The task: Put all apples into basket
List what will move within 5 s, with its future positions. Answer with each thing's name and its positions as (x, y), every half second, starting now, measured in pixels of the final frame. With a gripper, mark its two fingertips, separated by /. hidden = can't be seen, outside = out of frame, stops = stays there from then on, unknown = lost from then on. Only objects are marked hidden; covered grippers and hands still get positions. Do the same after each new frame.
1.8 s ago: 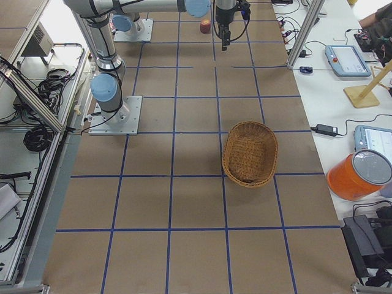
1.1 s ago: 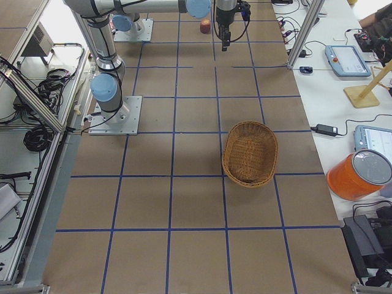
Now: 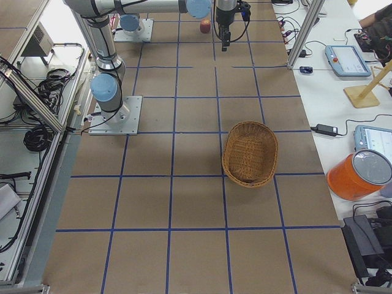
red-yellow apple: (205, 26) (205, 26) (206, 27) (210, 32) (215, 37) (217, 44) (215, 54) (213, 63) stops
robot's left gripper: outside/(208, 1) (206, 10)/(206, 17) (206, 21)/(205, 27) (206, 24)/(206, 29) (215, 27)/(217, 32) (215, 45)/(219, 50) (211, 57)/(214, 63) (214, 45)/(219, 52) (217, 15)/(221, 20) outside/(210, 5) outside/(203, 4)
robot's right gripper: (221, 38)/(224, 51) (221, 38)/(224, 51) (221, 38)/(224, 51) (221, 38)/(224, 51) (221, 38)/(224, 51) (220, 38)/(223, 51) (218, 38)/(222, 50) (218, 39)/(223, 51) (216, 48)/(219, 60) (212, 45)/(213, 56) (211, 50)/(212, 60)

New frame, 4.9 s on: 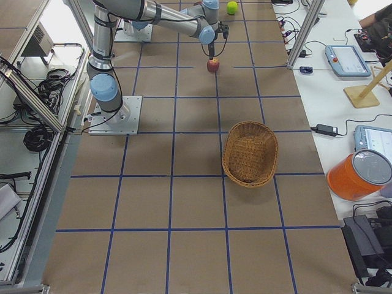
red-yellow apple: (213, 64) (213, 64) (213, 64) (220, 68) (229, 76) (237, 103) (246, 130) (254, 152) (263, 152) (263, 150) (263, 148)
dark red apple: (198, 8) (198, 8) (198, 8) (206, 12) (214, 19) (214, 36) (214, 53) (214, 67) hidden hidden (216, 68)
robot's left gripper: outside/(204, 3) (201, 2)/(199, 9) (200, 6)/(197, 12) (205, 5)/(204, 10) (214, 20)/(217, 26) (210, 49)/(215, 55) (208, 57)/(213, 64) (216, 39)/(223, 44) (224, 13)/(229, 19) outside/(231, 5) outside/(233, 2)
robot's right gripper: (211, 49)/(211, 59) (211, 56)/(213, 65) (212, 60)/(214, 69) (215, 58)/(216, 66) (231, 75)/(233, 86) (247, 127)/(252, 139) (252, 149)/(258, 162) (253, 138)/(261, 153) (237, 85)/(243, 99) (216, 54)/(218, 66) (211, 58)/(213, 69)

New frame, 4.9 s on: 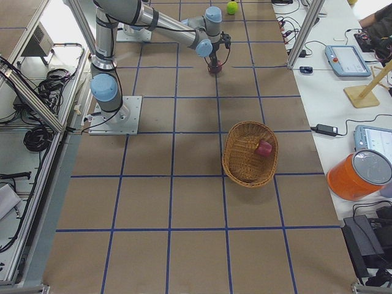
dark red apple: (214, 67) (224, 68) (234, 69) (243, 70) (248, 116) (252, 158) stops
green apple: (232, 7) (231, 6) (230, 5) (230, 4) (225, 24) (221, 44) (216, 55) (213, 63) stops
robot's left gripper: outside/(233, 2) (235, 3)/(233, 9) (233, 7)/(231, 12) (231, 4)/(231, 9) (227, 18)/(231, 25) (218, 45)/(223, 52) (210, 59)/(214, 66) (217, 47)/(222, 54) (215, 11)/(219, 19) outside outside
robot's right gripper: (211, 57)/(213, 68) (212, 62)/(215, 73) (218, 63)/(220, 72) (242, 67)/(245, 77) (254, 118)/(258, 130) (252, 153)/(257, 167) (256, 149)/(263, 166) (256, 117)/(262, 133) (244, 80)/(249, 95) (232, 55)/(233, 67) (221, 52)/(221, 63)

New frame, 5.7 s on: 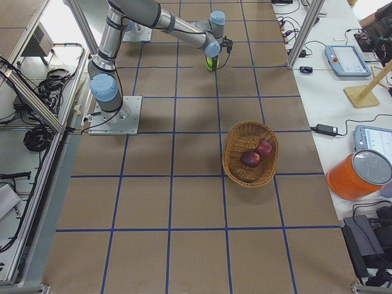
green apple: (213, 63) (218, 60) (227, 76) (238, 103) (248, 130) (245, 138) stops
robot's right gripper: (214, 60)/(214, 70) (217, 59)/(217, 67) (236, 69)/(239, 79) (248, 110)/(254, 123) (248, 127)/(255, 141) (253, 109)/(260, 124) (237, 54)/(241, 66) (216, 34)/(219, 46) (219, 40)/(221, 52) stops

